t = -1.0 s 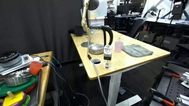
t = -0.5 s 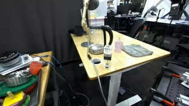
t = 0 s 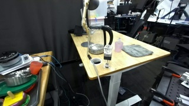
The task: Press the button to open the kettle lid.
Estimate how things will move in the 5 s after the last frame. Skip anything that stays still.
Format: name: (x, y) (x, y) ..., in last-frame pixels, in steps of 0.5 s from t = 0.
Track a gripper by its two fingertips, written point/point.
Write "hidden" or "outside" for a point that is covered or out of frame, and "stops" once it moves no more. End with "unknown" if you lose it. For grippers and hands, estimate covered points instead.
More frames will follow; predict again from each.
black robot gripper: (137, 19)/(145, 21) (129, 22)/(137, 24) (126, 23)/(132, 25) (122, 25)/(125, 26) (120, 26)/(122, 27) (119, 26)/(121, 27) (116, 26)/(117, 26) (113, 25)/(114, 26) (113, 24)/(114, 25) (112, 24)/(113, 24) (112, 25)/(113, 26)

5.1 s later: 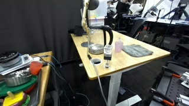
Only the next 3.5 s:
black kettle lid: (96, 27) (96, 27) (96, 27) (99, 21) (100, 18) stops
black robot gripper: (112, 25)/(113, 26) (109, 26)/(110, 26) (108, 26)/(109, 26) (107, 26)/(108, 27) (107, 26)/(108, 26) (110, 24)/(111, 25) (114, 17)/(115, 18) (119, 16)/(120, 16)

